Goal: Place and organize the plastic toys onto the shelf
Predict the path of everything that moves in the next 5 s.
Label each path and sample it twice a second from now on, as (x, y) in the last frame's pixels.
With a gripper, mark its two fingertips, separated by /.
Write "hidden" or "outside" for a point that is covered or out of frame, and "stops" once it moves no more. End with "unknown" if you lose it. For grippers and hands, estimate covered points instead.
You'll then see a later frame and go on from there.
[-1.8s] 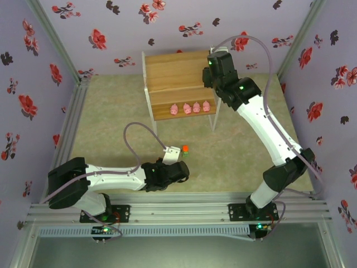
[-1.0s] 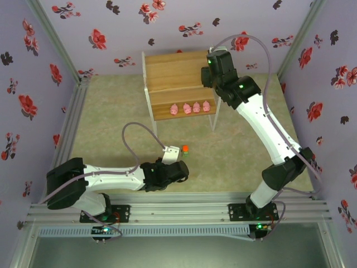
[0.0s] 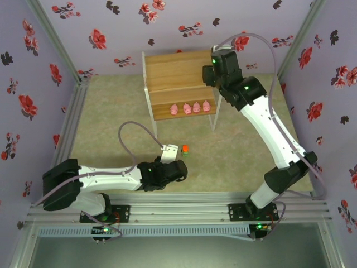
robot's left gripper: (167, 158)/(179, 161) (165, 158)/(176, 160) (162, 156)/(174, 159) (158, 158)/(170, 159) (155, 159)/(167, 160) (150, 160)/(168, 161) (147, 159)/(164, 160) (149, 159)/(164, 159) (154, 159)/(166, 158) stops
robot's right gripper: (209, 70)/(220, 69) (215, 75)/(227, 75) (214, 98)/(227, 97) (215, 117)/(226, 116) (209, 132)/(224, 131) (204, 142)/(224, 140) (204, 148)/(224, 145) (205, 153)/(224, 150) stops

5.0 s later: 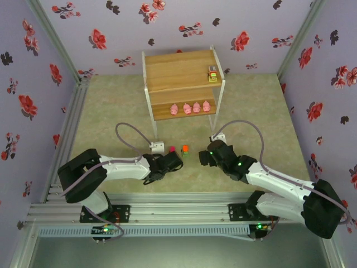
robot's left gripper: (155, 160)/(164, 159) (156, 162)/(166, 161) (156, 163)/(165, 162) (157, 164)/(166, 163) (157, 165)/(166, 164) (159, 165)/(165, 165) (160, 164)/(166, 163) (159, 159)/(165, 158) (162, 148)/(168, 147) (165, 135)/(172, 135) (183, 111)/(190, 112)
robot's right gripper: (204, 153)/(222, 149) (204, 153)/(222, 149) (204, 153)/(222, 149) (204, 153)/(222, 149) (204, 153)/(222, 149) (204, 153)/(222, 149) (201, 153)/(219, 149) (196, 157)/(212, 152) stops

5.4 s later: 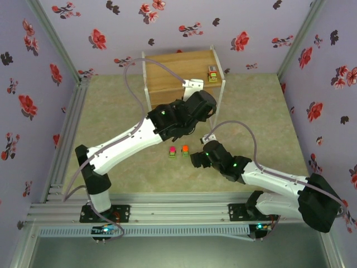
robot's left gripper: (191, 100)/(198, 100) (196, 89)/(203, 90) (195, 79)/(202, 79) (195, 75)/(202, 75) (194, 74)/(201, 74) (194, 74)/(201, 74) (194, 75)/(201, 75) (193, 75)/(201, 75) (194, 76)/(203, 76) stops

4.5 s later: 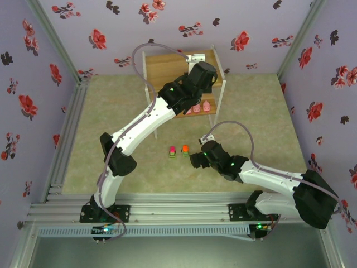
robot's left gripper: (193, 75)/(205, 75) (193, 75)/(204, 75) (192, 72)/(203, 72) (191, 72)/(203, 72) (185, 81)/(197, 81) (182, 96)/(194, 98) (179, 109)/(192, 112) (171, 120)/(186, 124) (160, 129)/(179, 134) (148, 138)/(167, 141) (141, 144)/(160, 146)
robot's right gripper: (194, 155)/(211, 149) (194, 155)/(211, 149) (194, 155)/(211, 149) (194, 155)/(211, 149) (195, 155)/(211, 149) (195, 154)/(212, 148) (197, 153)/(215, 147) (198, 151)/(216, 147) (192, 151)/(209, 148) (185, 153)/(203, 150) (182, 153)/(198, 150)

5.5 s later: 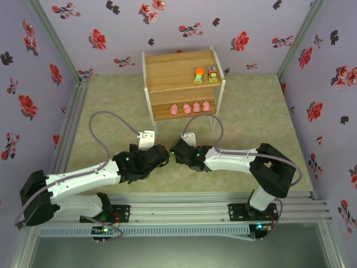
robot's left gripper: (140, 145)/(158, 146) (138, 145)/(156, 146) (136, 146)/(155, 146) (136, 147)/(154, 147) (135, 147)/(154, 148) (136, 148)/(154, 148) (138, 149)/(156, 150) (141, 150)/(159, 151) (142, 152)/(159, 152) stops
robot's right gripper: (181, 152)/(193, 151) (182, 153)/(191, 152) (183, 152)/(191, 151) (182, 154)/(191, 153) (183, 153)/(190, 152) (183, 152)/(189, 152) (184, 152)/(189, 152) (184, 152)/(189, 152) (185, 150)/(189, 150) (186, 148)/(191, 148) (188, 147)/(193, 146)

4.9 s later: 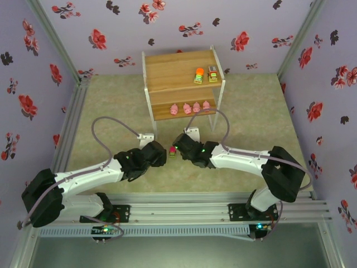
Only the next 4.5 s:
green toy truck with orange bed: hidden hidden hidden (187, 114) (184, 103) hidden hidden hidden hidden hidden
robot's right gripper: (188, 147)/(192, 146) (188, 143)/(193, 142) (188, 132)/(193, 131) (186, 118)/(191, 117) (182, 108)/(188, 107) (179, 96)/(185, 94) (182, 81)/(188, 80) (178, 76)/(184, 75) (181, 78)/(187, 77) (182, 78)/(188, 77)

